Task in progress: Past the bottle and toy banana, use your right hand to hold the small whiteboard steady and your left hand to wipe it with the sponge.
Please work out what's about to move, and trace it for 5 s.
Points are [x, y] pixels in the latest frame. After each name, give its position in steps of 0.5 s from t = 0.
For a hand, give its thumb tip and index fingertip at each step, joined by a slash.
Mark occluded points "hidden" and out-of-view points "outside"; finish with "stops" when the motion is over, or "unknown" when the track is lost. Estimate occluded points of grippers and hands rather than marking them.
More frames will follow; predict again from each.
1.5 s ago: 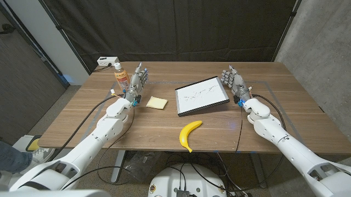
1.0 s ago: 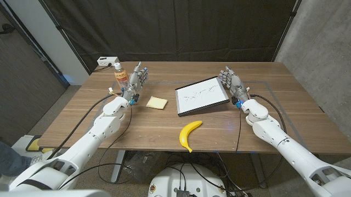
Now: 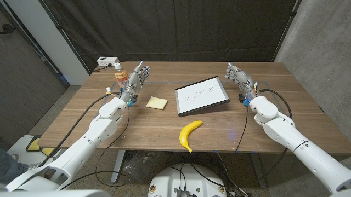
left robot hand: [142, 62]/[148, 67] [144, 62]/[148, 66] [146, 63]/[149, 65] [147, 64]/[150, 64] [146, 66]/[149, 66] [147, 68]/[150, 69] [149, 70]/[151, 72] [150, 72]/[152, 74] stops
right robot hand: [229, 63]/[227, 67] [228, 65]/[228, 70] [227, 66]/[229, 73] [226, 68]/[229, 76] [225, 71]/[229, 80] [222, 73]/[225, 84] [220, 76]/[221, 85] [217, 80]/[219, 86] [216, 83]/[219, 87] [215, 86]/[219, 88] [213, 87]/[218, 88]

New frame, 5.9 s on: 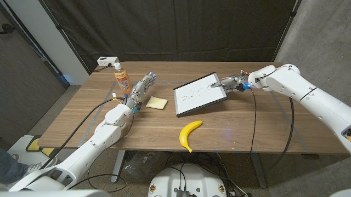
left robot hand: [151, 72]/[155, 75] [152, 74]/[155, 75] [154, 77]/[155, 75] [157, 82]/[154, 75] [156, 85]/[151, 73] [154, 88]/[152, 76] [152, 92]/[152, 79] [149, 96]/[152, 82] [150, 97]/[153, 83] [151, 98]/[155, 85] [152, 100]/[157, 88]

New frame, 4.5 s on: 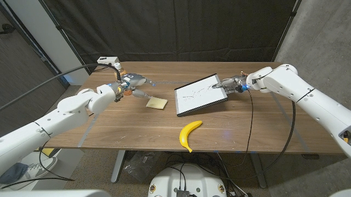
yellow sponge: [157, 103] [157, 103] [157, 103] [157, 103] [157, 103] [158, 103] [159, 103] [159, 103] [159, 102] [159, 100] [160, 96]
left robot hand: [151, 98]/[155, 85] [152, 100]/[157, 88] [154, 102]/[159, 92] [154, 105]/[159, 97] [155, 106]/[160, 99] [157, 107]/[161, 100] [158, 107]/[161, 102] [159, 106]/[161, 102] [158, 105]/[161, 102] [158, 102]/[161, 100] [158, 97]/[162, 95]

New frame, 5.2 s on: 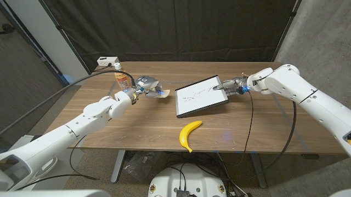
yellow sponge: [161, 94] [170, 92] [180, 89] [188, 91] [192, 94] [193, 95] [194, 94] [197, 92] [202, 90] [201, 90] [194, 95]
left robot hand: [159, 95]/[162, 92] [168, 93]/[171, 90] [177, 91]/[180, 88] [184, 93]/[188, 89] [188, 96]/[192, 93] [190, 98]/[193, 95] [190, 98]/[194, 95] [193, 96]/[197, 92] [197, 93]/[201, 89] [197, 94]/[201, 90] [191, 98]/[194, 94]

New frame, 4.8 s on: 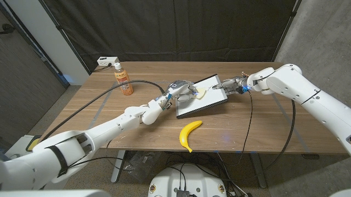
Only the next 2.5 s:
yellow sponge: [197, 93] [190, 97] [193, 95] [200, 92] [205, 89] [202, 92]
left robot hand: [194, 96]/[197, 92] [186, 100]/[190, 96] [189, 99]/[193, 95] [196, 95]/[200, 91] [200, 92]/[205, 89] [198, 95]/[202, 92]

